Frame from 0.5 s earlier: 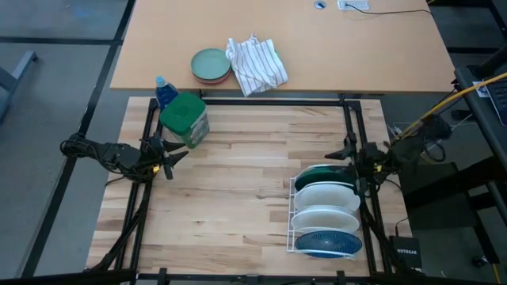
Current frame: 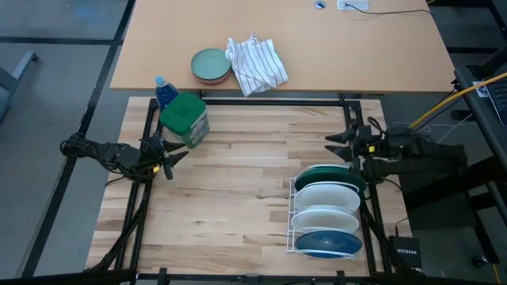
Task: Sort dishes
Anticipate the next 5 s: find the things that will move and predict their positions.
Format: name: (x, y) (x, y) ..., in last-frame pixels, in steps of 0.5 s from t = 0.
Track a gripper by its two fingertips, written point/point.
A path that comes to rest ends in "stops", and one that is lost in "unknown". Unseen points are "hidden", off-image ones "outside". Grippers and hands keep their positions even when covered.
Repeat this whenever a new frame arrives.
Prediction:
robot's right gripper: (323, 148)/(324, 140) (329, 149)/(329, 141) (324, 149)/(325, 142) (326, 136)/(329, 130) (328, 130)/(332, 125) (326, 137)/(330, 133) (320, 144)/(324, 139) stops

